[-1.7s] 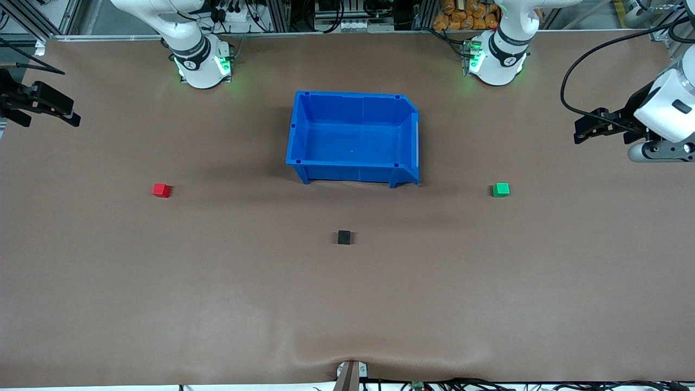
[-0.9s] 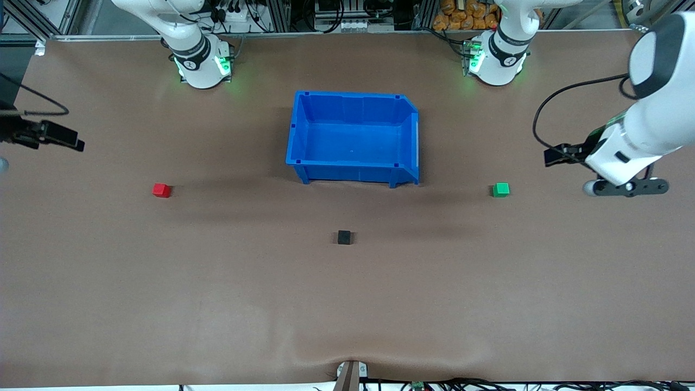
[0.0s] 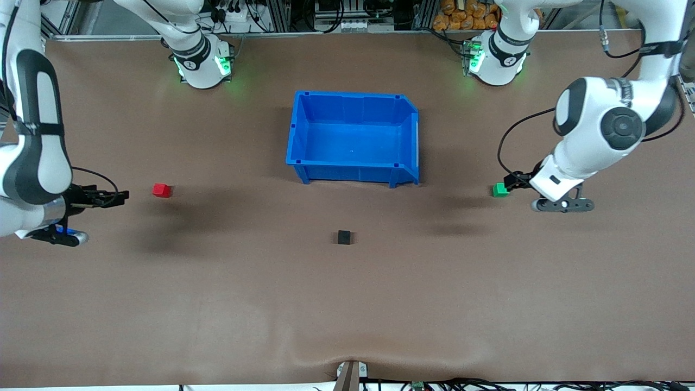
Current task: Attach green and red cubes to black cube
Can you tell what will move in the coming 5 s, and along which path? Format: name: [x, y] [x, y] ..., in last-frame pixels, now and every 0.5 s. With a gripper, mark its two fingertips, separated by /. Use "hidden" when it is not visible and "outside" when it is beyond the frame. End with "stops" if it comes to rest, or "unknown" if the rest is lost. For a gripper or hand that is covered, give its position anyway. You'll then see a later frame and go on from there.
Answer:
red cube: [162, 190] [162, 190] [162, 190] [162, 190] [175, 197] [221, 217] [259, 224] [296, 231] [329, 237] stops
green cube: [501, 189] hidden hidden hidden hidden hidden hidden hidden [468, 228] [439, 238] [397, 241]
robot's left gripper: [511, 192]/[544, 192] [491, 199]/[521, 199] [484, 199]/[512, 199] [485, 198]/[512, 198] [487, 198]/[514, 197] [488, 196]/[510, 195] [494, 202]/[506, 202] [491, 218]/[501, 213] [470, 236]/[476, 226] [440, 247]/[442, 234] [401, 249]/[399, 236]
robot's right gripper: [97, 187]/[127, 193] [121, 191]/[148, 196] [142, 191]/[164, 196] [153, 189]/[167, 191] [166, 192]/[175, 198] [220, 210]/[224, 222] [277, 236]/[276, 249] [319, 238]/[318, 250] [330, 231]/[329, 243] [334, 227]/[333, 241] [306, 222]/[306, 252]

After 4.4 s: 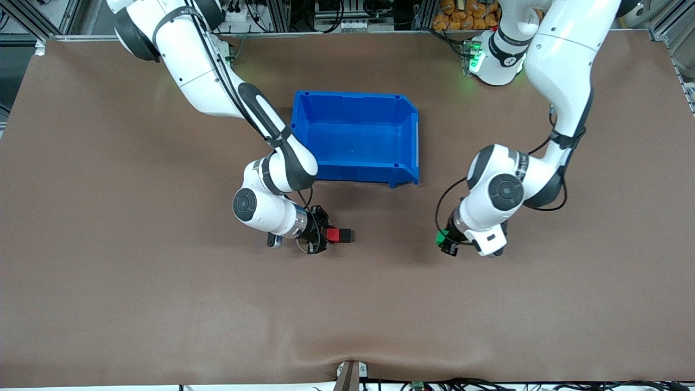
green cube: [443, 238] [400, 241] [376, 238] [370, 235] [365, 233] [360, 234] [357, 236] stops
robot's left gripper: [444, 246]/[446, 234] [404, 249]/[403, 236] [379, 244]/[378, 231] [369, 238]/[368, 226] [367, 237]/[367, 225] [364, 239]/[363, 227] [359, 241]/[359, 230] [357, 244]/[358, 230] [360, 255]/[364, 228] [401, 271]/[409, 240] [459, 268]/[473, 238]
robot's right gripper: [334, 228]/[333, 240] [313, 223]/[312, 253] [244, 216]/[253, 249] [169, 219]/[182, 252] [92, 173]/[126, 189] [57, 140]/[98, 149] [60, 140]/[102, 143] [32, 122]/[75, 125] [24, 121]/[67, 125] [23, 118]/[67, 122] [23, 115]/[66, 118]

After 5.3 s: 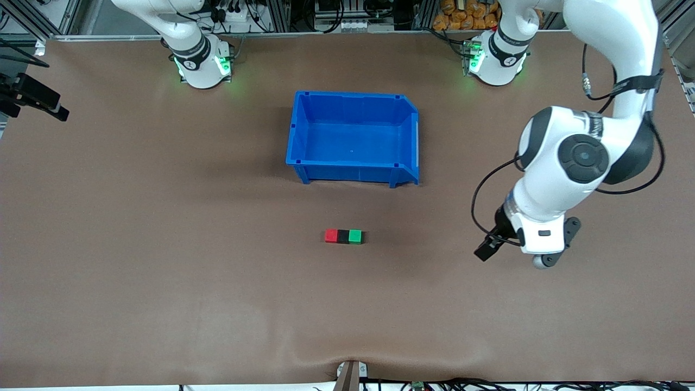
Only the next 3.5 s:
robot's left gripper: [482, 255]/[502, 229] [533, 234]/[564, 215] [549, 189]/[589, 183] [582, 150]/[627, 149] [590, 132]/[638, 136] stops

